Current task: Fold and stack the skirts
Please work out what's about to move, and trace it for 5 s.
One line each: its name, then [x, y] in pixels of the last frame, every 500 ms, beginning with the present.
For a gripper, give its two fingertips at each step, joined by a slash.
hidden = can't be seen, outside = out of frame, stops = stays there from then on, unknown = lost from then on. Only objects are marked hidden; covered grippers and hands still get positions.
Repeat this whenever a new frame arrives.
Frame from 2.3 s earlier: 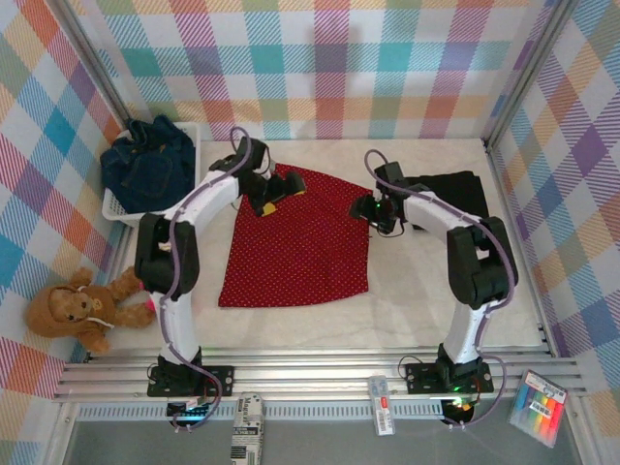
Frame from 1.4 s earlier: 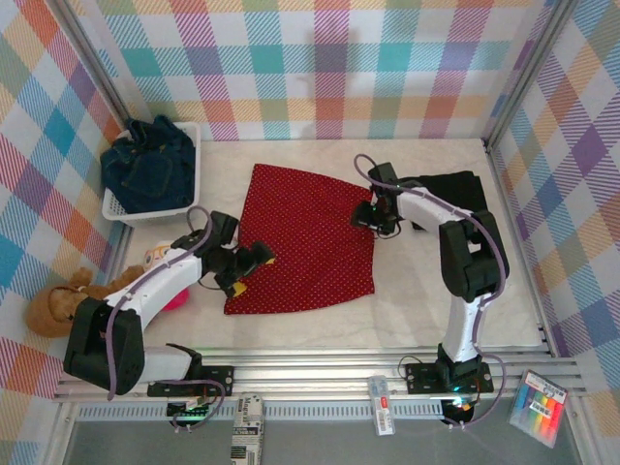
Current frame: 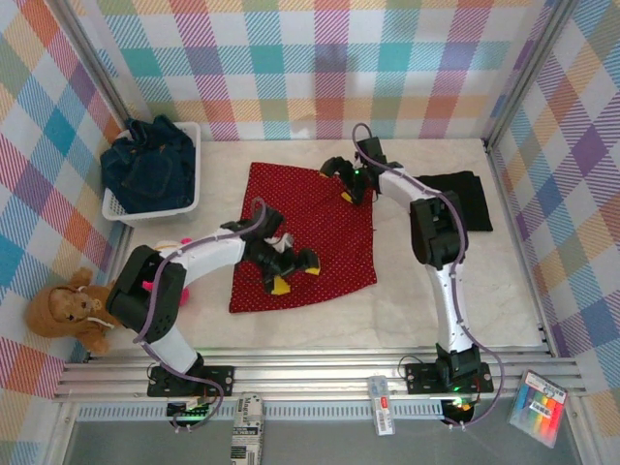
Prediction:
red polka-dot skirt: [304, 237] [303, 238] [303, 238] [297, 225] stops
robot's left gripper: [290, 288]/[317, 273] [271, 209]/[299, 194] [277, 186]/[300, 170] [270, 175]/[288, 155] [274, 174]/[294, 154] [253, 194]/[276, 172] [212, 249]/[234, 222] [206, 275]/[226, 246] [214, 279]/[231, 253] [223, 286]/[238, 260] [232, 296]/[244, 274]
robot's right gripper: [324, 173]/[343, 193] [347, 221]/[368, 241] [340, 253]/[363, 273] [336, 240]/[357, 262] [345, 229]/[371, 242] [357, 252]/[372, 239] [367, 277]/[368, 259] [365, 278]/[362, 262] [365, 276]/[362, 266] [363, 265]/[363, 263] [362, 264]/[362, 263]

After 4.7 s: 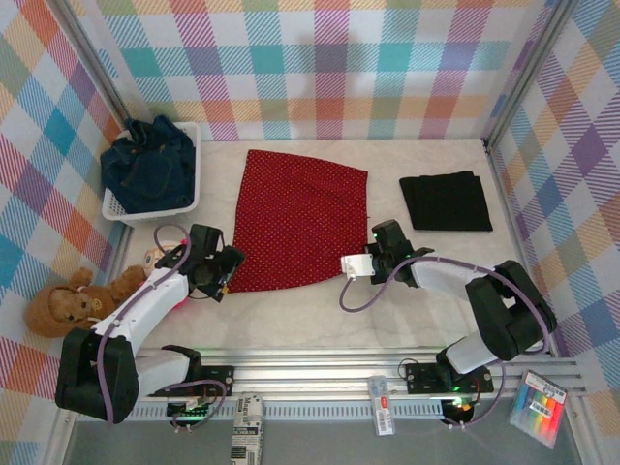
red polka-dot skirt: [298, 222] [298, 222] [298, 222] [298, 222] [298, 227] [298, 232] [294, 210] [295, 208] stops
robot's left gripper: [227, 287]/[242, 262] [232, 294]/[243, 274] [228, 294]/[238, 277] [229, 297]/[236, 286] [231, 283]/[231, 283] [215, 279]/[215, 278] [216, 177]/[217, 177] [243, 143]/[243, 143] [256, 146]/[257, 146] [244, 159]/[273, 146] [267, 173]/[289, 155]
robot's right gripper: [362, 262]/[362, 262] [361, 265]/[361, 264] [361, 266]/[361, 265] [361, 265]/[361, 265] [360, 266]/[360, 265] [360, 283]/[360, 282] [351, 236]/[352, 235] [359, 216]/[359, 216] [363, 216]/[364, 216] [366, 207]/[379, 203] [379, 191]/[406, 201]

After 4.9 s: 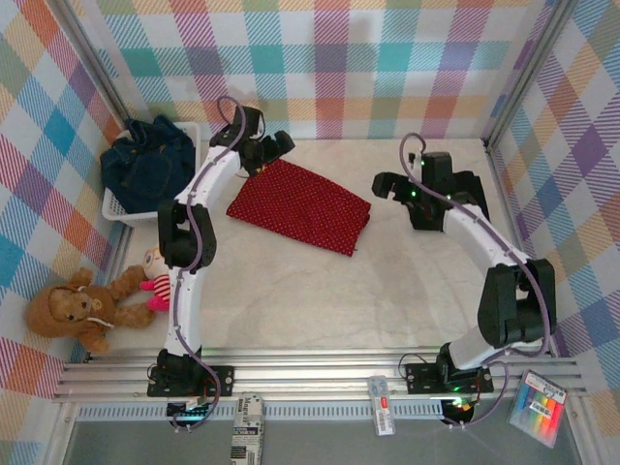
red polka-dot skirt: [298, 205] [298, 209] [299, 225] [299, 232] [299, 232] [300, 232] [300, 232] [303, 232] [300, 224] stops
robot's left gripper: [264, 166]/[288, 148] [273, 194]/[294, 175] [268, 227]/[288, 206] [240, 214]/[264, 198] [233, 215]/[249, 206] [240, 207]/[252, 202] [246, 204]/[251, 202] [243, 201]/[243, 201] [226, 177]/[226, 177] [225, 169]/[225, 169] [232, 180]/[232, 180]
robot's right gripper: [378, 183]/[407, 190] [376, 194]/[400, 208] [371, 204]/[395, 215] [370, 222]/[387, 228] [367, 225]/[376, 229] [366, 224]/[373, 226] [365, 224]/[370, 227] [372, 219]/[373, 219] [374, 201]/[375, 201] [373, 194]/[373, 195] [371, 199]/[371, 199]

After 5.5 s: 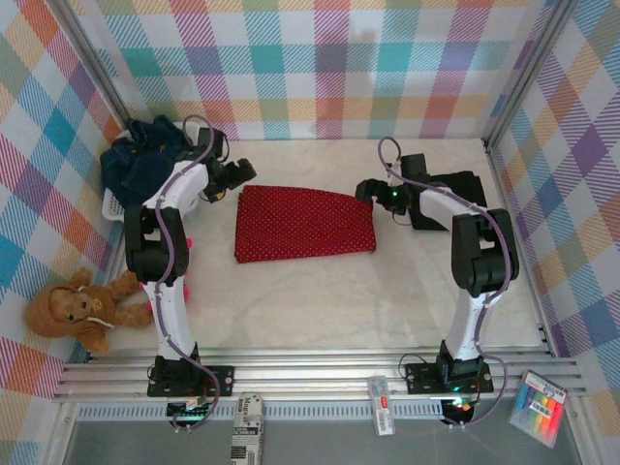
robot's left gripper: [224, 193]/[250, 177] [272, 215]/[295, 196] [266, 252]/[289, 231] [279, 242]/[297, 216] [253, 253]/[272, 229] [262, 230]/[284, 215] [308, 251]/[316, 247] [310, 261]/[317, 257] [307, 258]/[321, 251] [235, 237]/[248, 226] [239, 244]/[244, 240]
robot's right gripper: [358, 195]/[382, 203] [327, 210]/[349, 222] [327, 229]/[350, 243] [296, 229]/[316, 244] [325, 227]/[346, 244] [359, 234]/[381, 252] [359, 238]/[371, 254] [363, 246]/[369, 255] [370, 245]/[370, 246] [374, 242]/[375, 242] [372, 229]/[373, 229]

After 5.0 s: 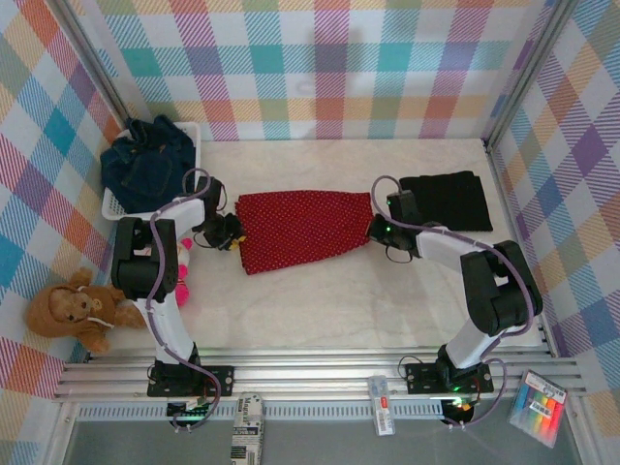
red polka-dot skirt: [300, 228] [290, 229] [281, 232] [276, 234] [275, 235] [274, 235] [274, 236] [280, 239] [290, 240] stops
robot's left gripper: [239, 244]/[244, 240] [240, 244]/[241, 243] [240, 244]/[241, 243] [240, 244]/[241, 243] [238, 243]/[241, 240] [244, 231]/[249, 226] [263, 245]/[267, 241] [262, 240]/[268, 236] [259, 217]/[278, 209] [250, 239]/[264, 229] [258, 238]/[260, 237]
robot's right gripper: [372, 229]/[373, 230] [310, 203]/[311, 203] [266, 245]/[267, 244] [254, 240]/[254, 239] [255, 254]/[262, 248] [298, 205]/[300, 205] [291, 210]/[291, 210] [316, 251]/[316, 251] [317, 217]/[329, 221] [306, 220]/[318, 218] [304, 213]/[304, 213]

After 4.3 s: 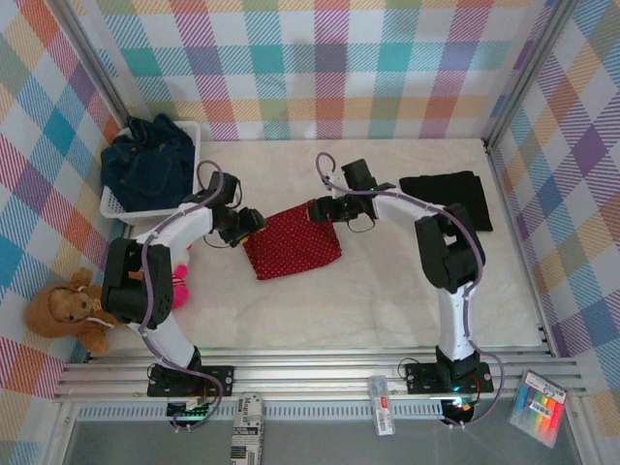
red polka-dot skirt: [291, 240] [292, 237] [291, 236] [289, 236] [289, 238] [288, 240] [286, 243] [285, 246] [287, 246] [290, 246] [308, 238]
robot's left gripper: [247, 238]/[262, 228] [256, 242]/[264, 236] [257, 240]/[257, 240] [242, 228]/[256, 216] [276, 238]/[289, 217] [266, 260]/[284, 239] [264, 233]/[289, 217] [257, 237]/[286, 227] [252, 250]/[284, 245] [251, 251]/[283, 246] [252, 242]/[284, 234]
robot's right gripper: [309, 216]/[322, 216] [305, 220]/[307, 220] [303, 210]/[307, 210] [323, 206]/[324, 206] [299, 227]/[300, 227] [306, 239]/[306, 239] [306, 219]/[330, 234] [310, 233]/[332, 244] [303, 230]/[320, 244] [300, 236]/[306, 243] [328, 233]/[329, 233]

